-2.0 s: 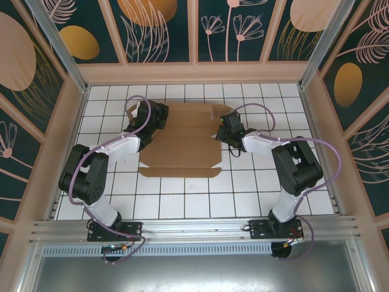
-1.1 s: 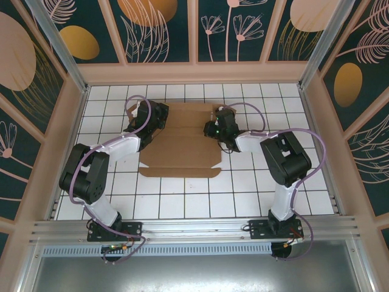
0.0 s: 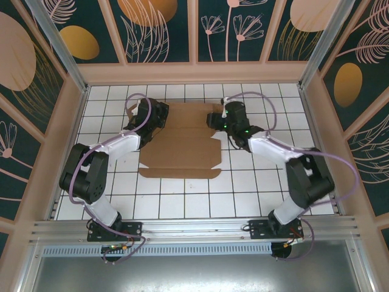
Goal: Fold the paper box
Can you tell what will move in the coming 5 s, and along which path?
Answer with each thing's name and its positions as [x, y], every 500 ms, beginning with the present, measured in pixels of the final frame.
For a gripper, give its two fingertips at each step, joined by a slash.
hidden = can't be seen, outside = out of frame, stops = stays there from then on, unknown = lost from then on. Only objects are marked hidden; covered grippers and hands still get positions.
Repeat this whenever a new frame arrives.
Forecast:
robot's right gripper: [210, 117]/[222, 117] [253, 106]/[262, 108] [237, 115]/[244, 114] [226, 122]/[233, 119] [217, 119]/[224, 115] [210, 122]/[217, 118] [210, 118]/[219, 113] [211, 119]/[220, 112] [209, 120]/[217, 113] [207, 115]/[216, 109] [211, 111]/[217, 108]

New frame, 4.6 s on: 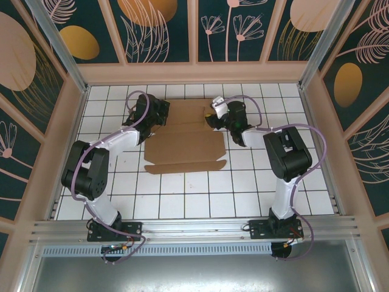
brown cardboard box: [183, 136] [184, 136] [187, 134] [188, 133] [188, 134] [189, 136] [190, 136] [191, 134] [193, 132] [196, 131] [198, 129]
robot's left gripper: [169, 105]/[169, 105] [169, 105]/[169, 105] [170, 105]/[170, 105] [170, 105]/[170, 105] [171, 105]/[171, 105] [172, 106]/[172, 106] [172, 106]/[172, 106] [172, 105]/[172, 105] [171, 109]/[172, 104] [165, 105]/[171, 98] [159, 102]/[169, 96]
robot's right gripper: [208, 115]/[217, 108] [211, 112]/[215, 109] [214, 108]/[218, 107] [215, 104]/[216, 104] [215, 107]/[224, 106] [216, 116]/[227, 114] [217, 115]/[227, 114] [217, 111]/[218, 111] [218, 110]/[219, 110] [234, 110]/[235, 110] [233, 115]/[234, 115]

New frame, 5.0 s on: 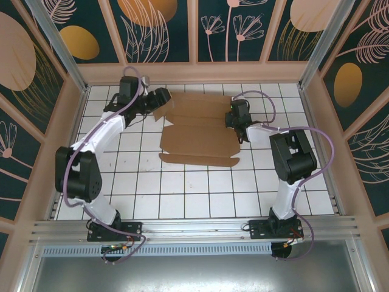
robot's left gripper: [158, 102]/[169, 95] [161, 100]/[171, 94] [165, 104]/[173, 98] [172, 104]/[174, 101] [163, 106]/[166, 104] [164, 121]/[164, 121] [159, 118]/[160, 117] [152, 123]/[154, 121] [156, 117]/[159, 115] [158, 121]/[160, 119] [167, 124]/[169, 123]

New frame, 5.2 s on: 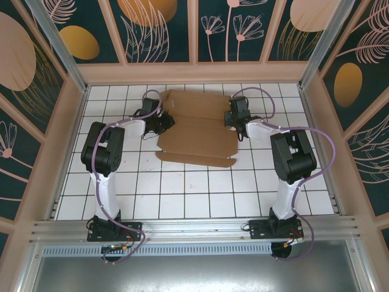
robot's left gripper: [171, 124]/[173, 123] [164, 127]/[164, 127] [166, 125]/[166, 125] [172, 117]/[172, 117] [164, 117]/[164, 117] [158, 115]/[158, 115] [162, 120]/[162, 120] [174, 123]/[174, 123] [158, 124]/[158, 124] [131, 111]/[135, 109] [144, 114]/[151, 112]

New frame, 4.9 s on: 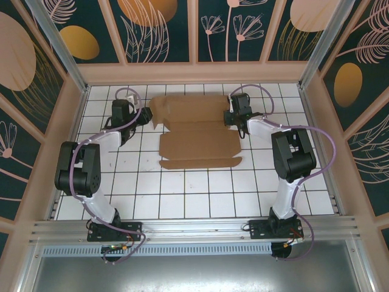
robot's left gripper: [143, 113]/[149, 111] [155, 113]/[161, 114] [160, 115]/[165, 117] [162, 111]/[169, 113] [160, 107]/[167, 108] [160, 109]/[161, 109] [158, 110]/[159, 110] [156, 111]/[157, 111] [156, 119]/[164, 118] [156, 115]/[166, 114] [151, 86]/[162, 85]
robot's right gripper: [230, 115]/[231, 115] [228, 116]/[229, 116] [228, 116]/[229, 116] [228, 116]/[229, 116] [226, 116]/[227, 116] [224, 117]/[225, 117] [223, 114]/[224, 114] [222, 113]/[223, 113] [227, 116]/[228, 116] [226, 115]/[237, 115] [226, 107]/[242, 106]

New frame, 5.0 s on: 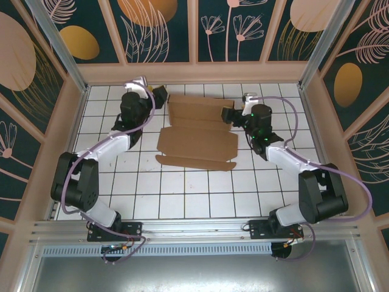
brown cardboard box: [198, 133] [198, 133] [198, 133] [199, 133] [199, 133] [202, 117] [199, 113] [179, 116] [172, 117] [176, 119] [181, 122]
robot's left gripper: [151, 88]/[162, 86] [160, 96]/[169, 94] [163, 99]/[170, 98] [152, 86]/[161, 83] [133, 98]/[141, 94] [128, 106]/[137, 102] [133, 104]/[141, 100] [127, 112]/[135, 108] [127, 123]/[137, 117] stops
robot's right gripper: [225, 108]/[242, 107] [228, 105]/[241, 108] [228, 107]/[240, 110] [236, 93]/[239, 94] [229, 103]/[229, 103] [230, 86]/[230, 86] [233, 119]/[234, 119] [199, 142]/[209, 140] [193, 107]/[207, 101] [197, 114]/[202, 111] [208, 123]/[210, 123]

